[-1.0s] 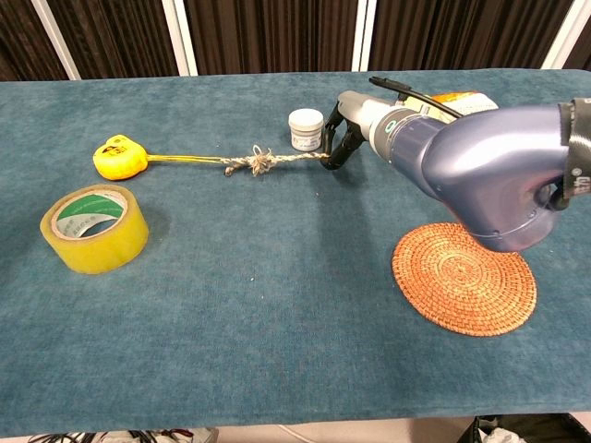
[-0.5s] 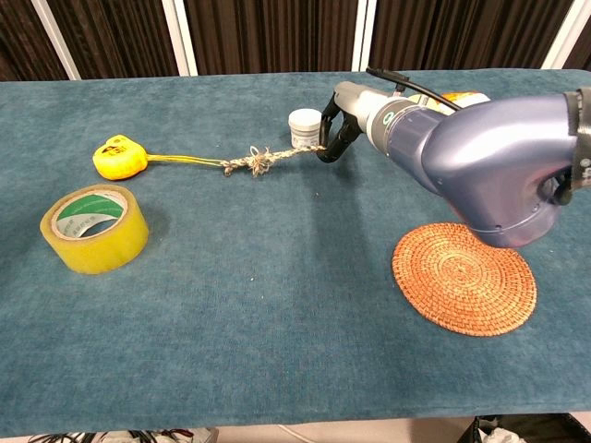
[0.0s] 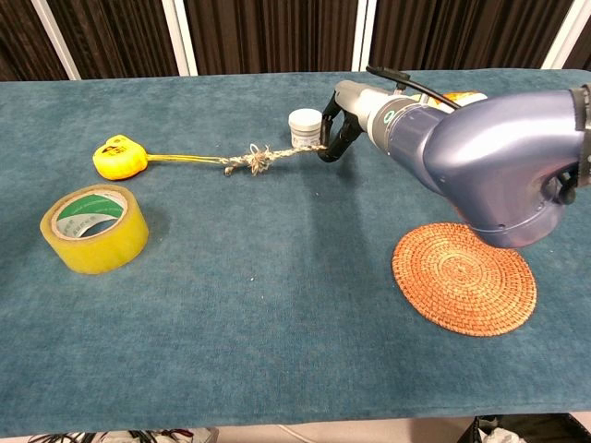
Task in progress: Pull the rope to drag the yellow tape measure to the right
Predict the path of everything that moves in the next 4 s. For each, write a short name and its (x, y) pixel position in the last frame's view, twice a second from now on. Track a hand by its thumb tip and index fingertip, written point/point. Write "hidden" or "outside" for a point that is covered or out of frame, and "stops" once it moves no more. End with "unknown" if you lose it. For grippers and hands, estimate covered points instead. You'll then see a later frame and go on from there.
yellow tape measure: (120, 158) (141, 162) (234, 172) (342, 173) (426, 175) (440, 176) stops
knotted beige rope: (266, 158) (297, 141) (394, 126) (496, 104) (574, 100) (560, 134) (489, 161) (501, 163) (501, 163)
black and silver robot hand: (322, 155)/(324, 145) (359, 138)/(356, 127) (452, 108)/(451, 97) (559, 81)/(559, 69) outside outside (528, 137)/(518, 80) outside outside

